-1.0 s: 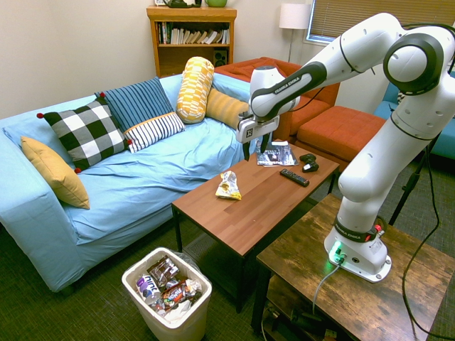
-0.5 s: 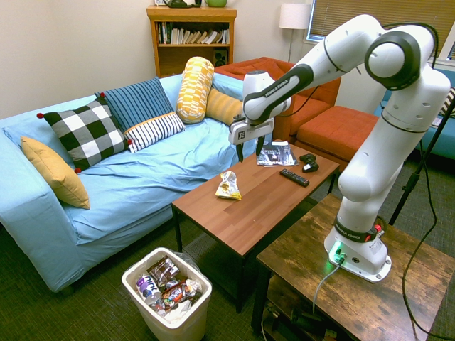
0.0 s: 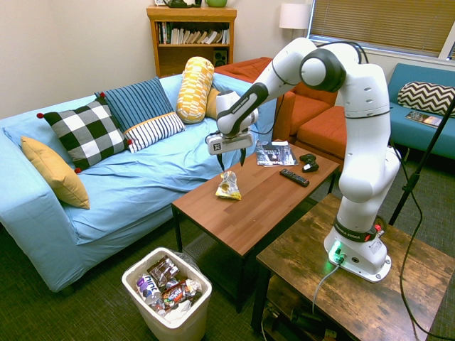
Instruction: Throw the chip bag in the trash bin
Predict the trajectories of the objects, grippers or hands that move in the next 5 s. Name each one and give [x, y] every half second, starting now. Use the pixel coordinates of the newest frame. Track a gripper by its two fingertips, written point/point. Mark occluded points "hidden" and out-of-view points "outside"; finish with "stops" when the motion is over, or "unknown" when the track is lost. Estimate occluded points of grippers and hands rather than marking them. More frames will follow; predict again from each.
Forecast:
yellow and white chip bag: [228, 186] [228, 186] [229, 187] [232, 186] [228, 188] [212, 191] [196, 209] [184, 246] [180, 258] [177, 262] [173, 266]
robot gripper: [223, 171]/[242, 166] [223, 178]/[240, 173] [221, 186]/[238, 180] [223, 186]/[236, 181] [219, 186]/[226, 182] [202, 188]/[208, 185] [187, 205]/[190, 201] [171, 245]/[175, 240] [165, 258]/[170, 253] [162, 260]/[171, 250] [159, 263]/[172, 247]

